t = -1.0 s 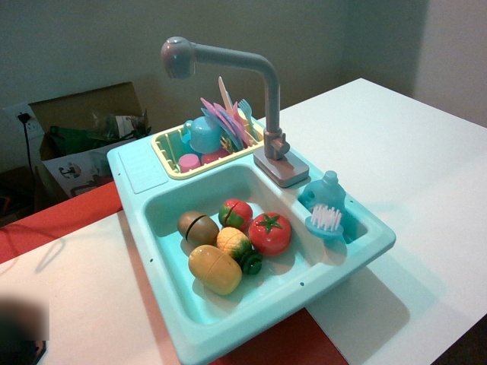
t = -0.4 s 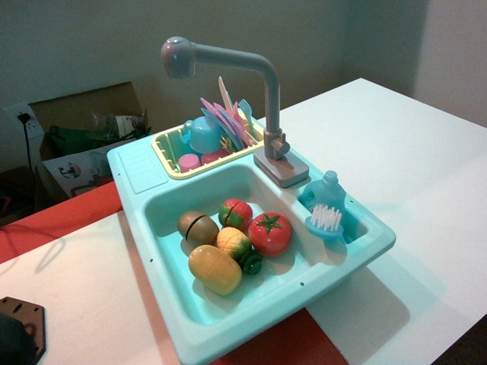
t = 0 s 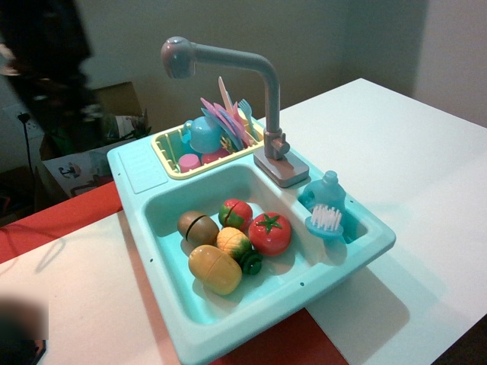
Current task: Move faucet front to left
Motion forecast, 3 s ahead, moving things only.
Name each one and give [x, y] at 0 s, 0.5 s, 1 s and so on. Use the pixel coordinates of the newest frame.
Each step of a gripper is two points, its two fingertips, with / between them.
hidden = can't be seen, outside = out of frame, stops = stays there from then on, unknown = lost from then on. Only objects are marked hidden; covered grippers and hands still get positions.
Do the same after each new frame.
black robot gripper: [64, 141]/[91, 150] [151, 138]/[187, 160] [168, 123]/[208, 144] [138, 96]/[180, 114] [95, 71]/[141, 84] [37, 58]/[80, 66] [0, 62]/[36, 67]

